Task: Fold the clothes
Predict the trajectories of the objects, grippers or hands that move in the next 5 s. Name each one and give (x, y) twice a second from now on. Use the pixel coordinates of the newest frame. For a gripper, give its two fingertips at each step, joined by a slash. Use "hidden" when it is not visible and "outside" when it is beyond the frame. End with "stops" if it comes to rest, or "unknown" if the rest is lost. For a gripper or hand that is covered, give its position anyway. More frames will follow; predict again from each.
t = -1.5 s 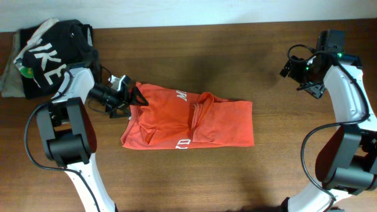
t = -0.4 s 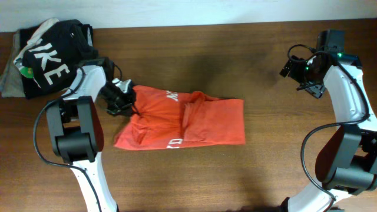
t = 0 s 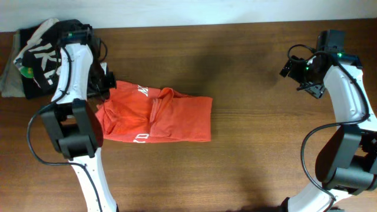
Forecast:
red T-shirt with white lettering: (153, 114) (164, 115) (176, 117) (182, 119) (182, 119) (182, 116) (182, 115) (182, 115) (184, 116) stops
robot's left gripper: (109, 103)/(109, 103) (136, 88)/(137, 88) (170, 96)/(171, 96) (190, 108)/(193, 109) (201, 119)/(213, 123) (142, 82)/(172, 86) (163, 104)/(188, 109) (181, 113)/(181, 113) (191, 120)/(191, 120) (199, 123)/(206, 126) (185, 105)/(198, 108)

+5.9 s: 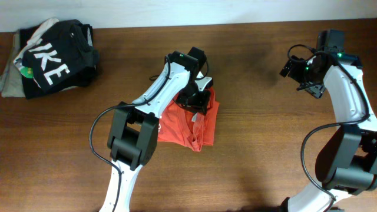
robot's left gripper: (198, 112)/(206, 113) (207, 105)/(214, 107) (188, 99)/(201, 102) (190, 100)/(203, 102) (197, 100)/(204, 102) (210, 101)/(217, 102) (214, 103)/(228, 107) (212, 94)/(234, 102) (206, 78)/(230, 87) (198, 75)/(222, 85) (191, 108)/(212, 115)

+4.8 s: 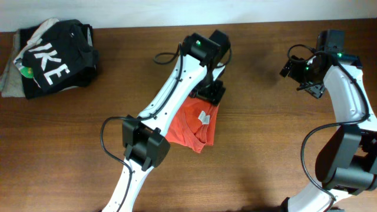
red T-shirt with white lettering: (186, 118) (186, 118) (186, 118) (186, 118) (186, 118) (186, 118) (186, 118) (189, 119) (194, 120) (190, 112) (162, 85)
robot's left gripper: (194, 97)/(214, 105) (190, 123)/(209, 130) (200, 132)/(218, 139) (213, 125)/(231, 133) (162, 77)/(189, 80) (143, 96)/(166, 91) (149, 110)/(170, 105) (162, 113)/(178, 108) (170, 115)/(180, 112) (179, 112)/(180, 112) (146, 78)/(147, 78)

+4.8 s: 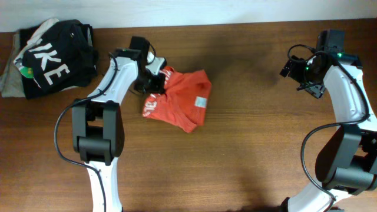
red T-shirt with white lettering: (178, 99) (137, 64) (102, 37) (87, 29) (64, 39) (53, 41) (52, 42) (51, 43) stops
robot's left gripper: (161, 91)/(162, 91) (121, 57)/(122, 57) (90, 28)/(91, 28) (62, 27)/(63, 26) (40, 42)/(41, 41) (8, 65)/(30, 49) (31, 28)/(31, 28) (48, 51)/(48, 51) (21, 6)/outside (47, 16)/(73, 3) (48, 17)/(73, 4)
robot's right gripper: (283, 73)/(307, 88) (283, 73)/(307, 88) (283, 73)/(307, 88) (283, 73)/(307, 88) (283, 73)/(307, 88) (283, 73)/(307, 88) (283, 73)/(306, 88) (283, 73)/(307, 88) (271, 73)/(291, 90) (295, 96)/(326, 109) (307, 143)/(344, 148)

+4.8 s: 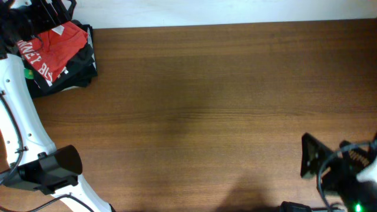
robot's left gripper: (48, 17)/(73, 4) (48, 17)/(73, 4) (48, 17)/(73, 5) (48, 17)/(73, 5) (48, 17)/(73, 5) (48, 17)/(73, 5) (48, 17)/(73, 5) (48, 17)/(73, 5) (48, 17)/(73, 5) (63, 23)/(89, 12) (130, 73)/(159, 73)
robot's right gripper: (305, 132)/(341, 139) (302, 149)/(340, 151) (289, 135)/(323, 135) (269, 126)/(298, 125) (272, 122)/(302, 121) (268, 122)/(296, 121) (262, 127)/(290, 128) stops

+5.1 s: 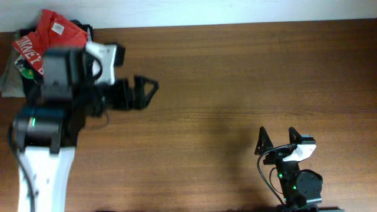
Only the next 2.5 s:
robot's left gripper: (126, 84)/(154, 85) (94, 108)/(128, 109) (90, 128)/(121, 127) (88, 139)/(118, 133) stops

